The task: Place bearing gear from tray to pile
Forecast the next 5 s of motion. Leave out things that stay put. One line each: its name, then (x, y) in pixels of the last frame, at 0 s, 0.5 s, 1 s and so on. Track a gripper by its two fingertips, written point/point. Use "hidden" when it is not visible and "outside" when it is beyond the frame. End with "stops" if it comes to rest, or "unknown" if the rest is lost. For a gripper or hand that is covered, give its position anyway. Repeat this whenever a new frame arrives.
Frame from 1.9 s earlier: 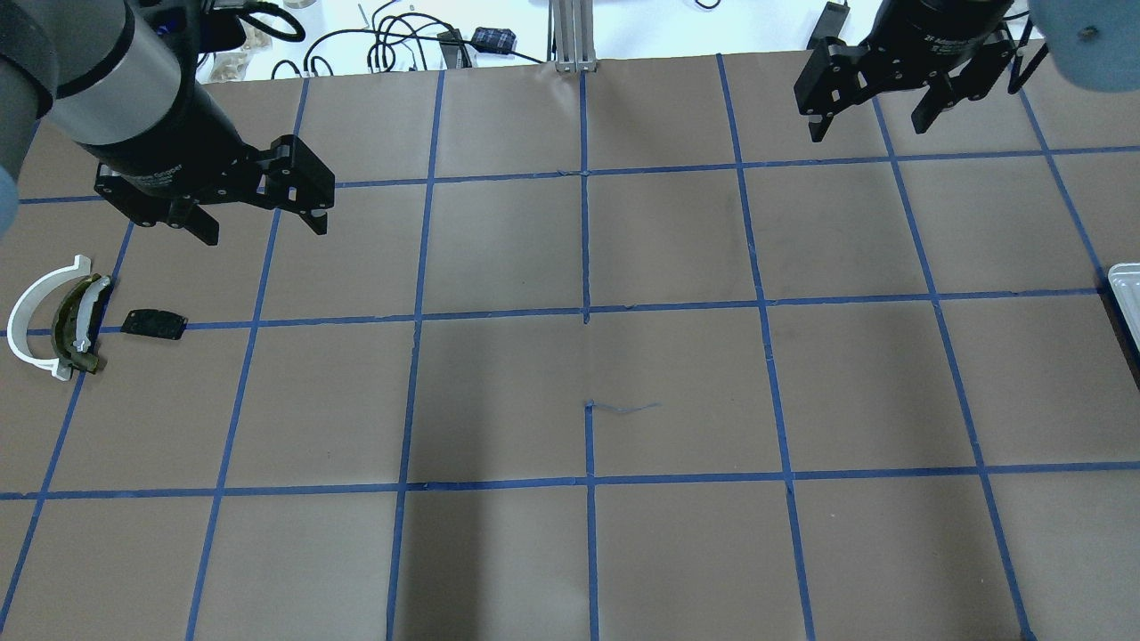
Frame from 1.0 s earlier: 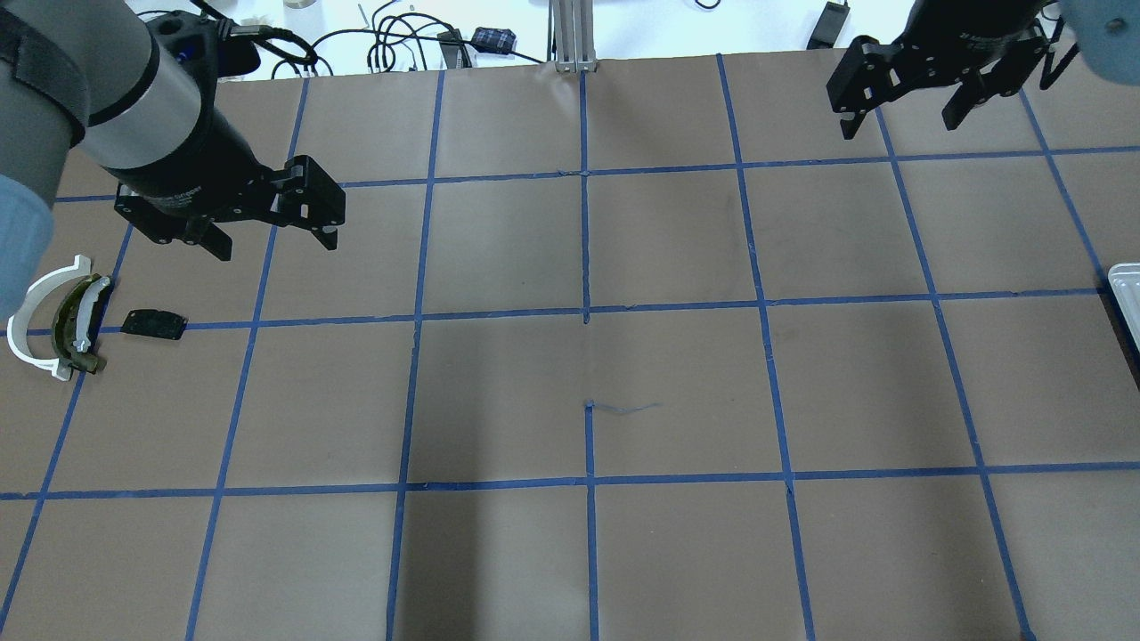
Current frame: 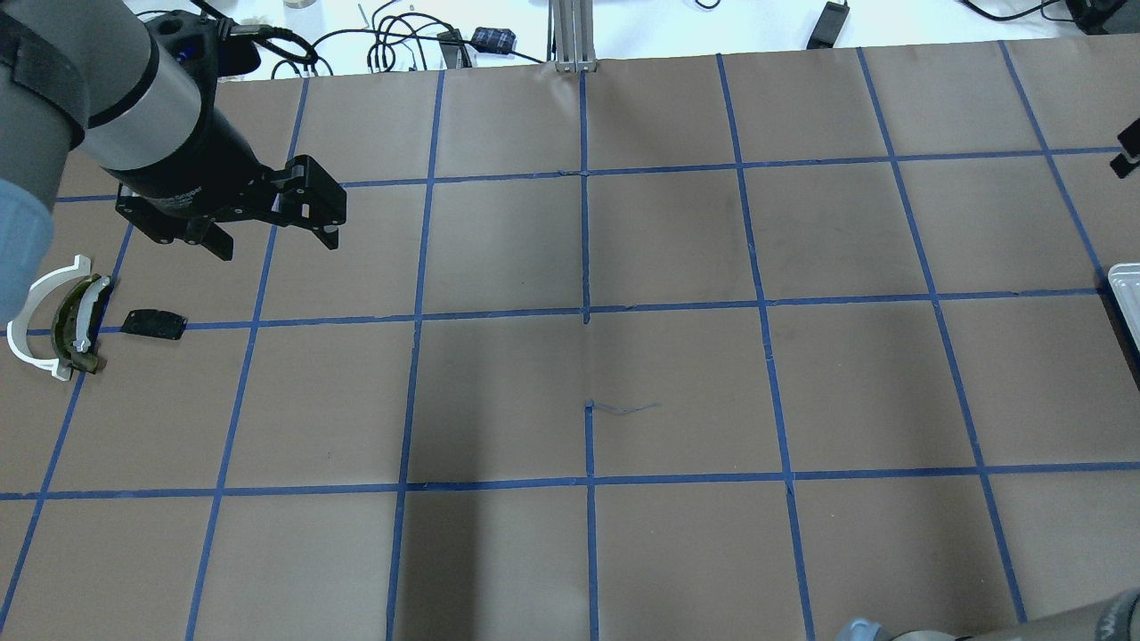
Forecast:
small black bearing gear: hidden hidden hidden hidden hidden hidden hidden hidden (1045, 205) (872, 206) (722, 251)
robot's right gripper: (1131, 162)/outside outside outside outside outside outside outside outside (1059, 193)/(1078, 192) (863, 203)/(881, 203) (701, 256)/(718, 258)

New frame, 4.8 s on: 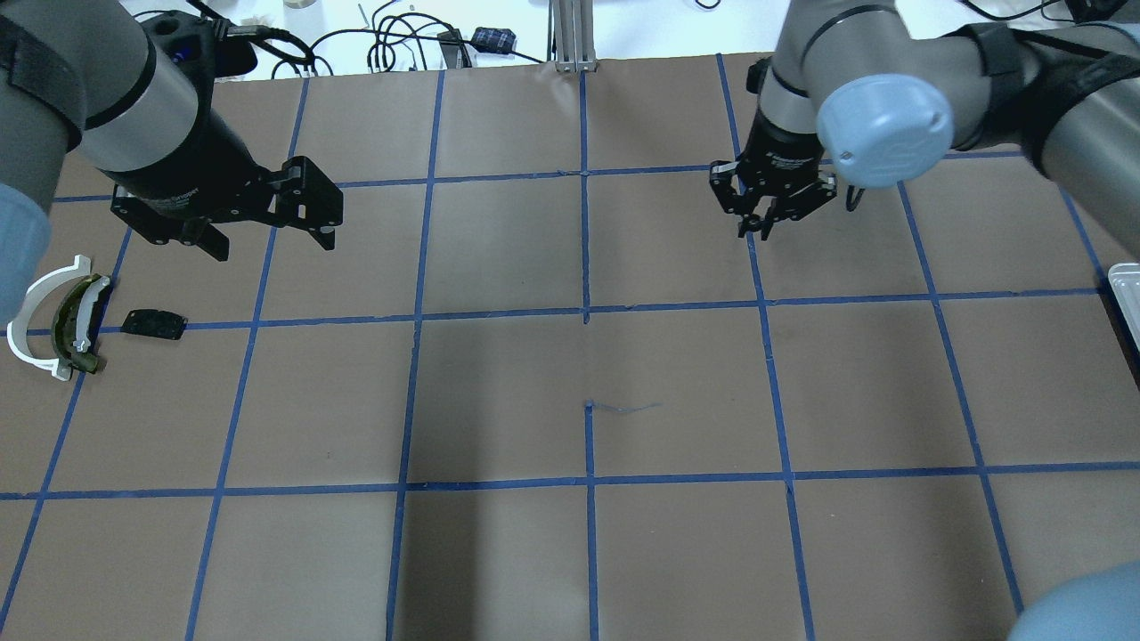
small black bearing gear: (753, 233) (669, 280) (591, 324) stops
robot's left gripper: (232, 252)/(329, 241) (230, 249)/(327, 239) (228, 248)/(325, 238) (229, 249)/(325, 239) (247, 251)/(341, 238) (403, 251)/(482, 232) (492, 278)/(562, 264) (533, 296)/(596, 280) (565, 328)/(623, 312) (568, 336)/(621, 324) (560, 329)/(614, 322)
robot's right gripper: (753, 235)/(771, 237) (638, 298)/(654, 300) (595, 329)/(611, 332) (607, 289)/(664, 298) (791, 217)/(863, 216) (975, 209)/(1049, 196) (1123, 271)/outside outside outside outside outside

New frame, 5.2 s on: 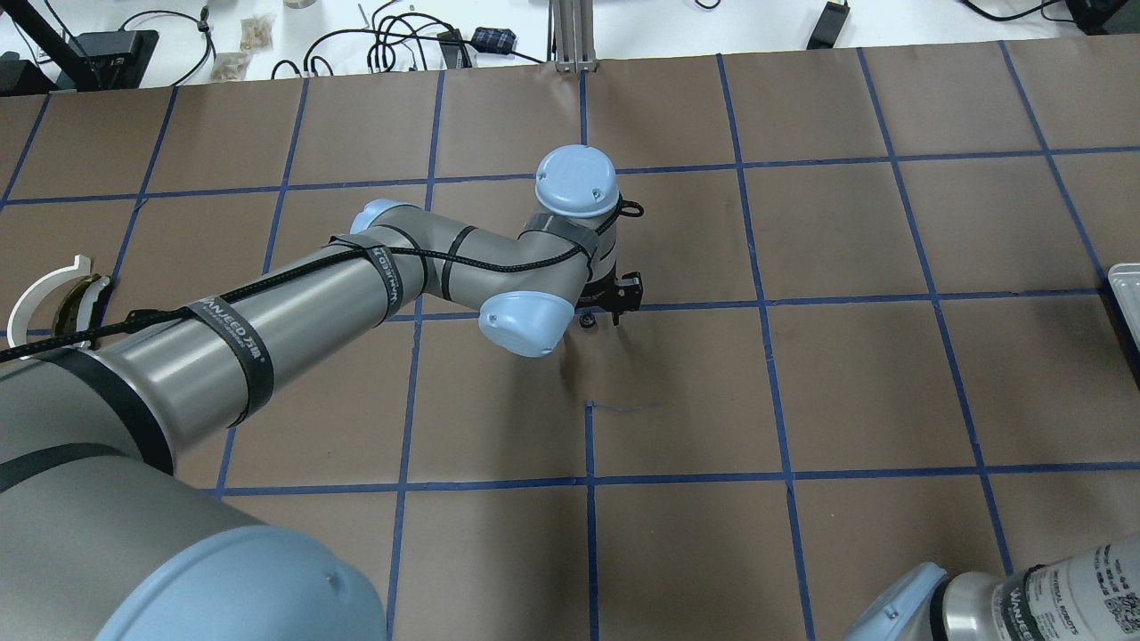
small black bearing gear: (586, 320) (586, 320) (580, 314) (525, 299) (350, 293) (183, 287) (178, 288) (174, 289) (169, 290) (177, 294) (185, 297)
small black bearing gear: hidden hidden (980, 246) (834, 252) (712, 286) (596, 319) (589, 327) (581, 334) (574, 342) stops
robot's left gripper: (562, 326)/(613, 319) (567, 320)/(609, 315) (580, 322)/(596, 320) (544, 291)/(561, 291) (381, 256)/(400, 255) (183, 285)/(201, 285) (133, 297)/(148, 298) (139, 302)/(155, 304) (157, 289)/(172, 290) (154, 293)/(188, 296) (161, 263)/(211, 268)
robot's right gripper: outside outside (966, 236)/(986, 235) (842, 243)/(861, 244) (736, 269)/(754, 272) (603, 320)/(619, 324) (581, 338)/(600, 344) (591, 276)/(655, 289) (712, 223)/(798, 227) (817, 210)/(915, 204) (808, 205)/(904, 198)

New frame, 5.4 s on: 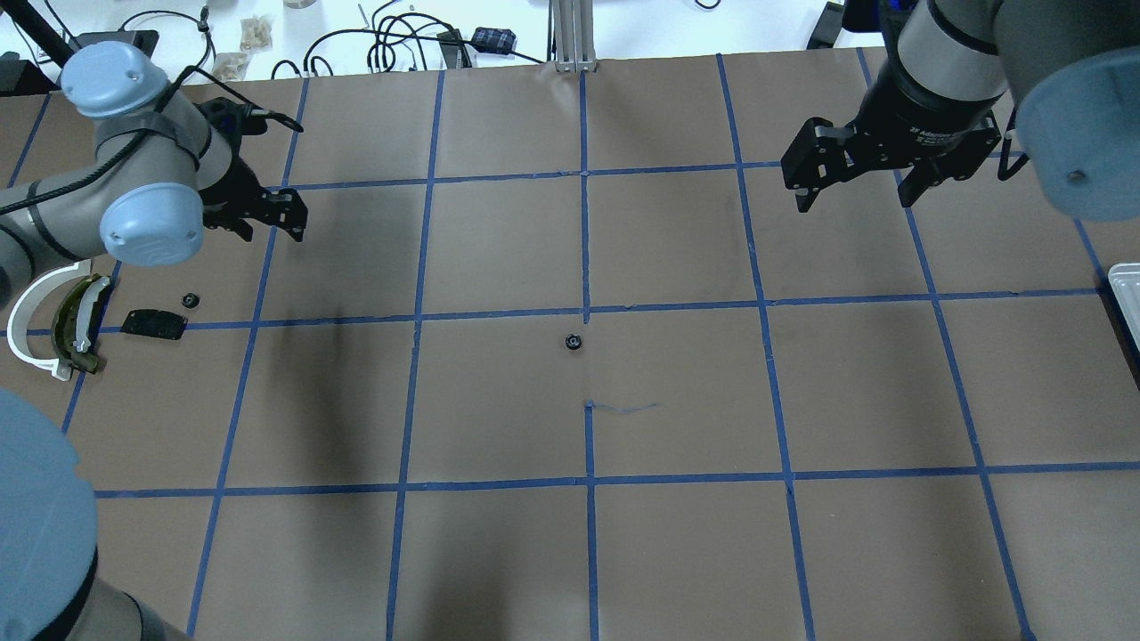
small black bearing gear: (574, 342) (574, 342) (574, 342) (574, 342) (574, 342) (574, 342) (561, 336) (503, 309) (409, 289) (227, 285) (161, 285)
robot's left gripper: (255, 236)/(302, 235) (365, 246)/(424, 230) (481, 281)/(542, 268) (530, 330)/(591, 321) (539, 341)/(588, 333) (542, 345)/(589, 337) (552, 346)/(577, 342) (541, 328)/(558, 326) (393, 278)/(411, 279) (198, 272)/(214, 275) (121, 287)/(135, 291)

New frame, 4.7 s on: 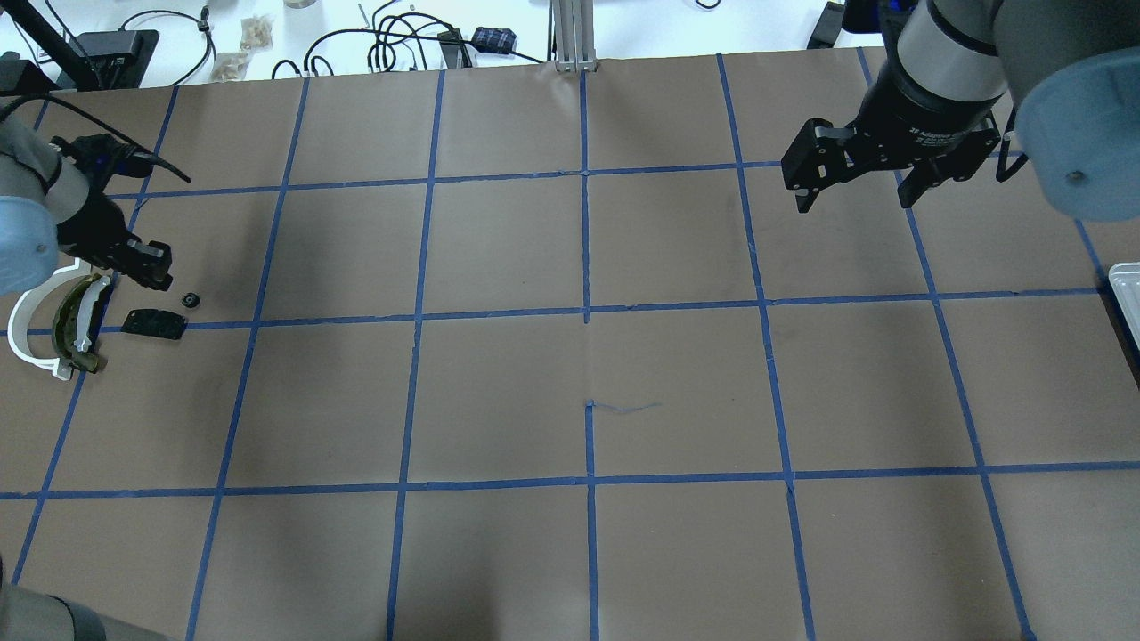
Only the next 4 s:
robot's left gripper: (151, 281)/(167, 284) (121, 288)/(135, 292) (136, 283)/(150, 287) (148, 286)/(165, 290) (134, 244)/(189, 254) (169, 171)/(245, 177) (249, 198)/(340, 198) (236, 209)/(325, 199) (210, 232)/(302, 221)

